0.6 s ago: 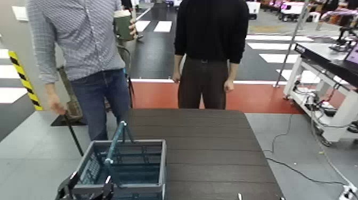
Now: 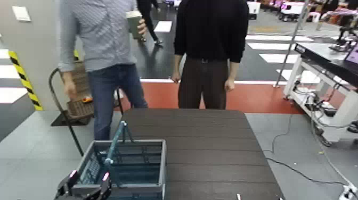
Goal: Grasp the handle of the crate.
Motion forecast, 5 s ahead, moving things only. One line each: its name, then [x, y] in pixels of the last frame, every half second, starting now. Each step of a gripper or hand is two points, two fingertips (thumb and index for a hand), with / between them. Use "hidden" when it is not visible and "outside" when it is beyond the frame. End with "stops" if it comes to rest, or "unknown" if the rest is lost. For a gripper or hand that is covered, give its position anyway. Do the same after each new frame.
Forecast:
teal plastic crate with handle: [121, 170] [121, 170] [121, 170] [121, 170] [121, 170] [121, 170] [121, 170] [122, 171] [128, 172] [143, 173] [159, 179]
hand of person in checked shirt on the left: [76, 93]/[74, 99] [84, 89]/[82, 95] [92, 86]/[90, 91] [103, 81]/[101, 87] [114, 77]/[112, 82] [95, 83]/[92, 88] [102, 80]/[100, 85] [112, 78]/[111, 84] [106, 79]/[106, 86] [114, 67]/[113, 73] [137, 41]/[139, 46]
hand of person in checked shirt on the right: [128, 21]/[139, 21] [135, 21]/[144, 21] [143, 21]/[150, 21] [150, 21]/[156, 21] [153, 21]/[159, 22] [141, 21]/[149, 22] [149, 21]/[157, 22] [154, 22]/[162, 23] [143, 21]/[153, 22] [138, 21]/[149, 21] [139, 19]/[149, 18]
hand of person in black sweater on the right: [225, 88]/[228, 91] [226, 88]/[229, 91] [226, 87]/[229, 91] [227, 87]/[230, 90] [228, 87]/[231, 90] [229, 87]/[232, 90] [229, 86]/[231, 89] [228, 86]/[231, 90] [228, 87]/[231, 90] [227, 85]/[230, 89] [225, 80]/[227, 84]
hand of person in black jacket on the right: outside outside outside outside outside outside [263, 24]/[264, 27] [269, 31]/[270, 34] [277, 38]/[278, 41] [291, 49]/[292, 53] [305, 58]/[307, 61]
robot's left gripper: [77, 176]/[108, 179] [79, 162]/[104, 163] [81, 147]/[96, 143] [94, 150]/[100, 141] [106, 148]/[109, 137] [110, 149]/[113, 137] [118, 146]/[121, 136] [123, 142]/[123, 140] [126, 142]/[126, 142] [136, 143]/[136, 143] [146, 150]/[146, 150]
robot's right gripper: outside outside outside outside [234, 199]/outside [232, 198]/[271, 199] [231, 197]/[270, 199] [231, 197]/[270, 198] [232, 197]/[271, 199] [235, 195]/[275, 197] [238, 192]/[279, 195]

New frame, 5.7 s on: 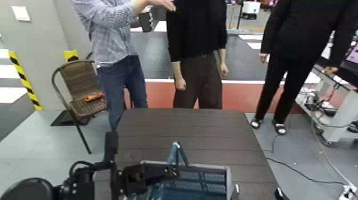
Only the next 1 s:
hand of person in checked shirt on the left: [169, 6]/[176, 9] [135, 54]/[136, 64] [131, 41]/[134, 49]
hand of person in checked shirt on the right: [139, 17]/[150, 15] [151, 21]/[163, 20] [146, 23]/[159, 19]
hand of person in black sweater on the left: [185, 85]/[182, 89] [184, 75]/[181, 79] [173, 68]/[171, 71]
hand of person in black sweater on the right: [222, 73]/[224, 77] [216, 65]/[219, 68] [211, 63]/[214, 66]
hand of person in black jacket on the left: [266, 59]/[263, 63] [265, 60]/[263, 64] [248, 63]/[245, 66]
hand of person in black jacket on the right: [325, 70]/[327, 74] [314, 70]/[315, 74] [311, 78]/[313, 82]
robot's left gripper: [178, 172]/[179, 172] [185, 170]/[185, 170] [185, 168]/[185, 167]

